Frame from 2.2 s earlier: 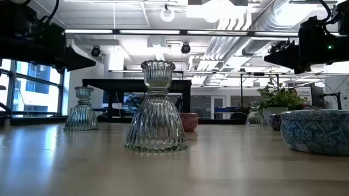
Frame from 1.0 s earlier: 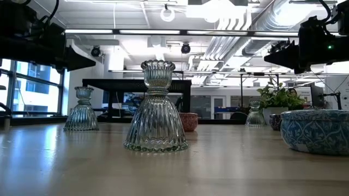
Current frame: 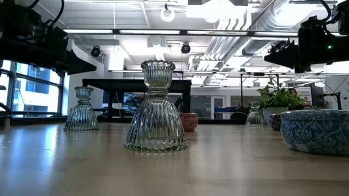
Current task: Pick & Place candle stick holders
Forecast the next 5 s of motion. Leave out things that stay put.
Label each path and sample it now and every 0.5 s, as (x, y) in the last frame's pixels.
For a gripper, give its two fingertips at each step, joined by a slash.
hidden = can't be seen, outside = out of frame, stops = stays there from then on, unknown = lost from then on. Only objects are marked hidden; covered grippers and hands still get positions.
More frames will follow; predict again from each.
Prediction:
ribbed glass candlestick holder: (82, 109) (82, 109) (82, 109) (82, 109) (82, 109) (82, 109) (82, 109) (82, 109) (87, 96) (104, 56) (118, 53)
robot's left gripper: (95, 71)/(95, 71) (95, 71)/(95, 71) (96, 67)/(96, 67) (100, 52)/(100, 52) (107, 66)/(107, 66) (94, 70)/(98, 64) (79, 85)/(90, 80) (78, 101)/(87, 101) (86, 100)/(90, 99) (108, 46)/(112, 39) (116, 49)/(121, 46)
robot's right gripper: (265, 58)/(265, 58) (266, 50)/(266, 50) (264, 53)/(264, 53) (259, 46)/(259, 46) (253, 49)/(253, 49) (253, 41)/(253, 41) (253, 45)/(253, 45) stops

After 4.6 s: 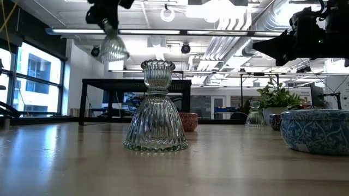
ribbed glass candlestick holder: (112, 42) (119, 56) (118, 71) (119, 73) stops
robot's left gripper: (113, 38)/(117, 31) (118, 54)/(123, 52) (117, 70)/(123, 69) (118, 73)/(124, 72) (119, 73)/(124, 73) (117, 74)/(124, 73) (114, 73)/(121, 73) (113, 67)/(120, 67) (123, 36)/(126, 35) (137, 36)/(137, 36) (126, 41)/(126, 41)

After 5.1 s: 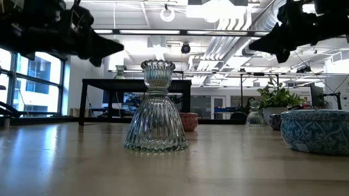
ribbed glass candlestick holder: (255, 114) (255, 114) (255, 114) (255, 114) (255, 114) (256, 114) (256, 114) (256, 114) (253, 108) (237, 85) (214, 94)
robot's left gripper: (124, 47)/(124, 46) (123, 50)/(123, 50) (122, 56)/(122, 56) (123, 61)/(123, 60) (123, 50)/(123, 50) (122, 51)/(122, 51) (122, 52)/(122, 52) (123, 48)/(123, 48) stops
robot's right gripper: (249, 47)/(249, 47) (252, 57)/(252, 57) (238, 57)/(238, 57) (234, 63)/(234, 63) (242, 66)/(242, 66) (255, 94)/(256, 94) (252, 96)/(264, 98) (249, 106)/(261, 106) (247, 101)/(254, 101) (228, 73)/(235, 75) (180, 80)/(185, 85)

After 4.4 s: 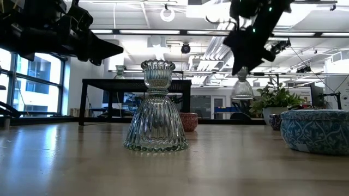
ribbed glass candlestick holder: (242, 83) (218, 92) (194, 101) (171, 111) (171, 111) (171, 111) (173, 111) (177, 111) (180, 111) (177, 102) (160, 56)
robot's left gripper: (123, 49)/(123, 49) (123, 49)/(123, 49) (125, 47)/(125, 47) (123, 53)/(123, 52) (127, 59)/(127, 59) (141, 91)/(142, 86) (166, 106)/(173, 100) (176, 94)/(183, 86) (182, 95)/(190, 90) (183, 91)/(188, 88) (163, 28)/(167, 20)
robot's right gripper: (233, 75)/(239, 77) (190, 73)/(195, 79) (153, 90)/(159, 93) (146, 69)/(152, 74) (197, 40)/(197, 40) (217, 48)/(217, 48) (219, 51)/(219, 51) stops

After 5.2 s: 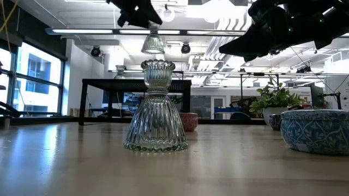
ribbed glass candlestick holder: (154, 38) (150, 50) (146, 63) (142, 75) stops
robot's left gripper: (156, 29)/(161, 25) (147, 58)/(154, 57) (143, 68)/(150, 68) (141, 68)/(148, 68) (140, 69)/(148, 68) (139, 69)/(147, 69) (138, 68)/(146, 69) (139, 62)/(148, 62) (165, 41)/(167, 41) (167, 33)/(167, 33) (151, 40)/(150, 33)
robot's right gripper: (219, 50)/(219, 50) (219, 50)/(219, 50) (219, 51)/(219, 51) (219, 51)/(219, 51) (219, 51)/(219, 51) (219, 50)/(219, 50) (220, 50)/(220, 50) (220, 51)/(220, 51) (220, 52)/(220, 52) (213, 50)/(213, 50) (213, 46)/(213, 46)

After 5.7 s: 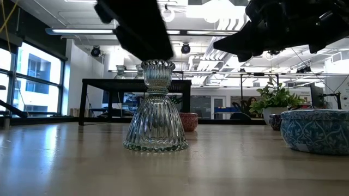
ribbed glass candlestick holder: (156, 107) (156, 107) (159, 90) (162, 73) (161, 67) (160, 74) (159, 75) (157, 75) stops
robot's left gripper: (165, 74)/(171, 60) (167, 85)/(171, 81) (174, 18)/(178, 8) (159, 40)/(165, 38) (158, 65)/(163, 64) (160, 67)/(165, 66) (158, 71)/(164, 70) (156, 71)/(161, 71) stops

